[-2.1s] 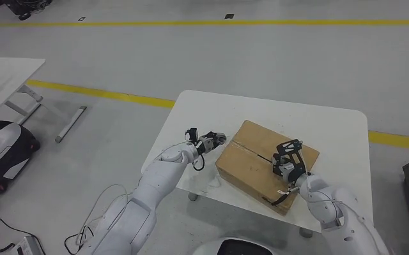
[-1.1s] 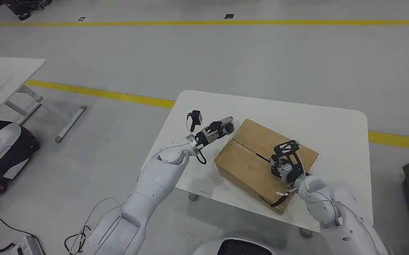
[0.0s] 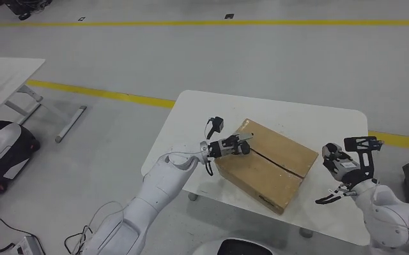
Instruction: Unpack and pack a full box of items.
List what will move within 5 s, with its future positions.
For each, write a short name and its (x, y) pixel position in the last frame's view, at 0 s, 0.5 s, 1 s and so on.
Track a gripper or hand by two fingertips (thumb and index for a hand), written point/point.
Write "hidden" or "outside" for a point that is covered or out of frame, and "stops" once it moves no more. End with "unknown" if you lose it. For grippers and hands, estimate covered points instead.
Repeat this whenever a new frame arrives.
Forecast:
brown cardboard box: (265, 166) (265, 166) (265, 166) (265, 166) (263, 165) (253, 162) stops
clear tape strip: (237, 143) (235, 139) (232, 139) (231, 142) (230, 141) (225, 141) (223, 141) (222, 141) (222, 140) (223, 140) (227, 140)
robot's left gripper: (248, 146)/(252, 133) (239, 140)/(243, 127) (227, 123)/(247, 136) (222, 120)/(245, 142) (222, 120)/(245, 142) (217, 117)/(240, 140) (206, 113)/(225, 142) (205, 112)/(223, 142) (209, 110)/(224, 140) (219, 117)/(223, 128) (229, 118)/(230, 121)
robot's right gripper: (321, 147)/(321, 147) (325, 145)/(326, 145) (327, 144)/(327, 144) (344, 152)/(345, 152) (316, 158)/(316, 158) (298, 143)/(299, 143) (318, 134)/(318, 134) (325, 134)/(325, 134) (323, 135)/(324, 135) (323, 135)/(323, 135) (307, 140)/(307, 140)

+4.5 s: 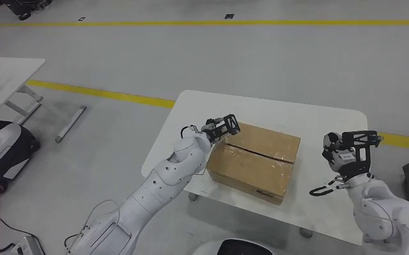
clear tape strip: (223, 140) (227, 140) (233, 140) (240, 139) (240, 135) (240, 135) (242, 138) (246, 146) (251, 152) stops
robot's left gripper: (219, 117)/(223, 128) (229, 118)/(230, 121) (242, 105)/(252, 138) (263, 121)/(270, 159) (237, 124)/(257, 147) (235, 123)/(256, 144) (238, 129)/(260, 143) (254, 142)/(273, 159) (272, 150)/(291, 172) (291, 151)/(309, 178) (241, 112)/(264, 134)
robot's right gripper: (323, 135)/(323, 135) (307, 140)/(307, 140) (334, 138)/(334, 138) (347, 144)/(347, 144) (341, 142)/(342, 142) (335, 141)/(335, 141) (336, 142)/(336, 142) (343, 140)/(343, 140) (373, 145)/(373, 145) (376, 151)/(376, 152) (302, 156)/(321, 150)

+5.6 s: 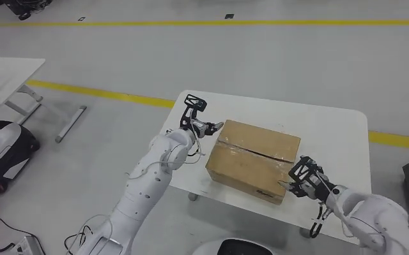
robot's left gripper: (195, 112)/(225, 125) (194, 112)/(224, 125) (194, 112)/(224, 125) (194, 112)/(224, 125) (194, 112)/(224, 125) (194, 112)/(224, 125) (177, 115)/(208, 126) (177, 115)/(208, 125) (180, 114)/(211, 125) (182, 115)/(212, 126) (192, 121)/(220, 133)
robot's right gripper: (277, 186)/(303, 158) (275, 171)/(283, 162) (287, 157)/(287, 157) (286, 162)/(287, 162) (287, 178)/(308, 148) (296, 170)/(330, 150) (279, 169)/(284, 165) (276, 185)/(300, 160) (277, 177)/(299, 155) (289, 158)/(290, 158) (294, 153)/(294, 152)

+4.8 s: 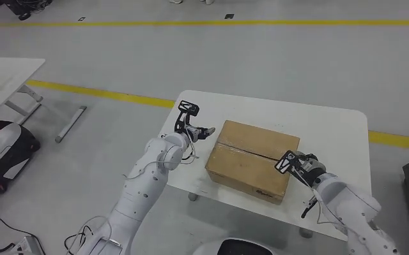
robot's left gripper: (187, 119)/(216, 130) (196, 123)/(224, 135) (192, 119)/(221, 130) (177, 117)/(207, 124) (171, 117)/(201, 123) (152, 116)/(183, 116) stops
robot's right gripper: (293, 155)/(293, 154) (295, 147)/(295, 146) (296, 156)/(313, 144) (279, 156)/(300, 146) (274, 151)/(274, 151) (230, 139)/(231, 139) (226, 143)/(226, 143) (230, 143)/(230, 142) (232, 143)/(232, 143) (243, 143)/(243, 143) (247, 149)/(247, 149)

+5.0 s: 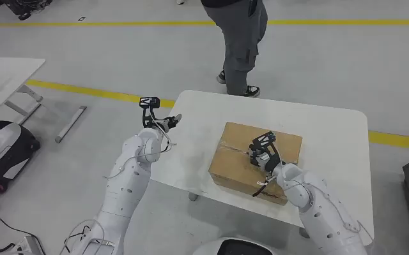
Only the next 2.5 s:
robot's left gripper: (152, 116)/(183, 116) (152, 116)/(183, 116) (152, 116)/(183, 116) (152, 116)/(183, 116) (153, 117)/(183, 116) (180, 131)/(207, 139)
robot's right gripper: (247, 149)/(247, 149) (264, 146)/(265, 146) (268, 147)/(268, 147) (280, 156)/(280, 156) (298, 144)/(298, 144) (333, 156)/(333, 156)

